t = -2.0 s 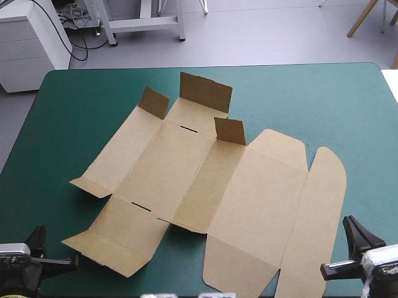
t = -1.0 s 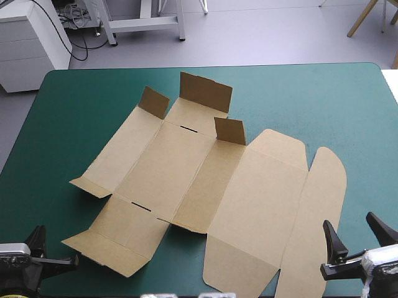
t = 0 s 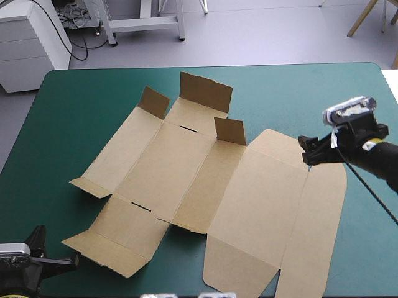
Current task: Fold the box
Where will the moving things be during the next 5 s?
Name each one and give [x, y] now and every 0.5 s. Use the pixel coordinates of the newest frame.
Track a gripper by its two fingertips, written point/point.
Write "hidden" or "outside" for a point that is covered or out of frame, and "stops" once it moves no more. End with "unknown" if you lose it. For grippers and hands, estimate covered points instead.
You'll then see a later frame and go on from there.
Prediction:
brown cardboard box: [213, 192] [213, 192] [213, 192] [213, 192] [213, 191] [213, 189] [211, 199] [206, 199] stops
left gripper: [39, 227]/[44, 226] [39, 227]/[44, 226] [39, 227]/[44, 226] [39, 227]/[44, 226] [39, 227]/[44, 226] [39, 227]/[44, 226] [39, 227]/[44, 226] [39, 227]/[44, 226] [39, 227]/[44, 226] [31, 227]/[51, 225] [21, 228]/[60, 224]
right gripper: [301, 138]/[343, 127] [245, 123]/[271, 111] [222, 130]/[237, 119] [225, 137]/[234, 129] [226, 136]/[229, 132] [226, 136]/[229, 132] [217, 142]/[218, 138] [208, 144]/[209, 137] [202, 138]/[206, 124] [210, 131]/[223, 116] [224, 124]/[245, 111]

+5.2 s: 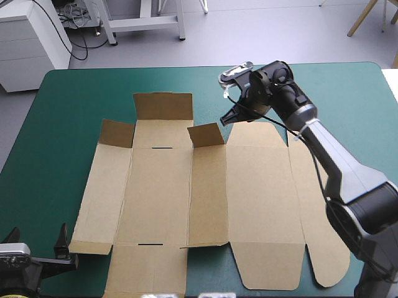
left gripper: [16, 228]/[64, 224] [16, 202]/[66, 198] [20, 152]/[69, 149] [50, 156]/[81, 162] [80, 161]/[95, 175] [103, 179]/[119, 193] [114, 186]/[130, 197] [116, 188]/[132, 195] [114, 193]/[125, 197] [112, 191]/[115, 193] [116, 162]/[120, 164]
right gripper: [229, 120]/[255, 109] [270, 147]/[305, 136] [295, 189]/[333, 177] [313, 200]/[334, 193] [329, 210]/[334, 207] [327, 211]/[332, 209] [326, 213]/[331, 211] [326, 214]/[330, 212] stops

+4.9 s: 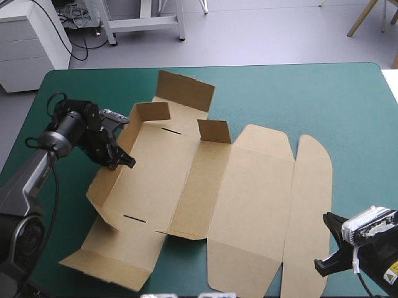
brown cardboard box: [208, 192] [212, 193] [216, 195] [220, 196] [222, 199] [225, 203] [227, 207] [227, 207] [228, 209] stops
left gripper: [112, 165]/[116, 167] [141, 147]/[144, 150] [170, 129]/[171, 132] [199, 111]/[199, 115] [200, 114]/[200, 118] [202, 117]/[202, 121] [203, 120]/[203, 124] [203, 120]/[203, 124] [207, 125]/[207, 129] stops
right gripper: [324, 215]/[328, 212] [323, 218]/[328, 215] [323, 221]/[327, 218] [322, 223]/[326, 221] [323, 220]/[328, 217] [325, 216]/[329, 213] [325, 211]/[330, 209] [305, 189]/[308, 186] [306, 124]/[310, 122] [306, 89]/[310, 88] [301, 121]/[304, 120]

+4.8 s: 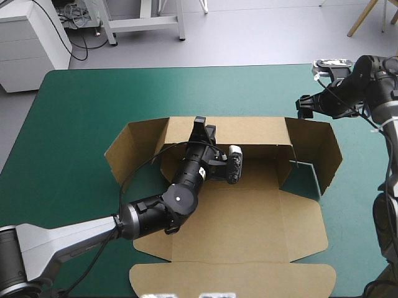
brown cardboard box: [229, 210] [226, 210] [225, 210] [225, 210] [224, 209] [222, 210] [219, 212] [217, 211] [220, 199] [223, 187] [222, 191]
left gripper: [205, 124]/[205, 129] [205, 124]/[205, 129] [205, 124]/[205, 129] [205, 124]/[205, 129] [205, 124]/[205, 129] [205, 123]/[205, 130] [206, 121]/[205, 132] [208, 120]/[205, 136] [216, 123]/[211, 150] [224, 125]/[217, 165] [180, 113]/[187, 153]
right gripper: [298, 117]/[302, 116] [304, 128]/[308, 126] [305, 140]/[308, 139] [301, 169]/[303, 166] [283, 172]/[285, 168] [278, 168]/[280, 164] [273, 163]/[278, 160] [269, 157]/[275, 154] [269, 142]/[275, 140] [269, 126]/[274, 125] [272, 128]/[277, 127]

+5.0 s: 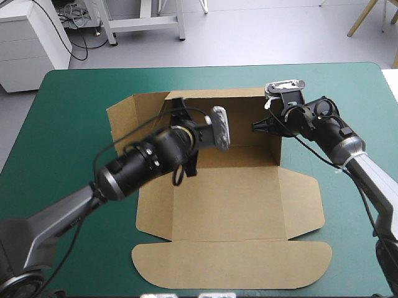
brown cardboard box: [222, 191] [222, 195] [220, 201] [206, 205] [220, 213] [226, 206] [227, 202] stops
left gripper: [180, 114]/[188, 153] [103, 97]/[121, 110] [69, 127]/[66, 147] [64, 133]/[63, 154] [64, 131]/[63, 152] [65, 131]/[65, 152] [65, 131]/[65, 152] [66, 130]/[67, 151] [66, 129]/[69, 150] stops
right gripper: [272, 128]/[277, 127] [274, 133]/[279, 132] [273, 137]/[278, 135] [263, 138]/[269, 137] [272, 150]/[277, 149] [269, 141]/[274, 139] [262, 138]/[281, 135] [258, 117]/[291, 112] [261, 114]/[298, 109] [257, 125]/[295, 119] [252, 139]/[288, 135]

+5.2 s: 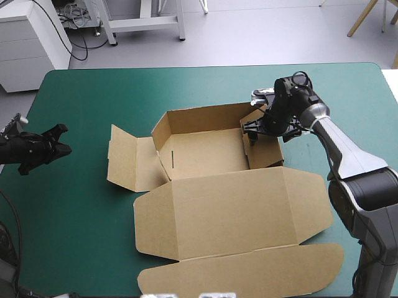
brown cardboard box: [227, 200] [227, 200] [227, 200] [227, 195] [225, 179] [223, 166] [216, 160] [207, 156] [218, 150] [236, 152] [240, 151]
left gripper: [67, 129]/[71, 150] [66, 128]/[71, 149] [67, 128]/[71, 149] [69, 131]/[73, 148] [74, 137]/[77, 145] [80, 136]/[82, 139] [90, 128]/[91, 131] [104, 123]/[105, 126] [120, 108]/[121, 112] [155, 105]/[156, 109] [172, 98]/[172, 102]
right gripper: [252, 145]/[286, 141] [253, 144]/[284, 141] [258, 144]/[278, 141] [270, 134]/[276, 132] [279, 113]/[285, 111] [283, 99]/[289, 97] [280, 96]/[285, 94] [273, 91]/[279, 89] [276, 89]/[282, 87] [278, 89]/[284, 87] [281, 87]/[287, 85]

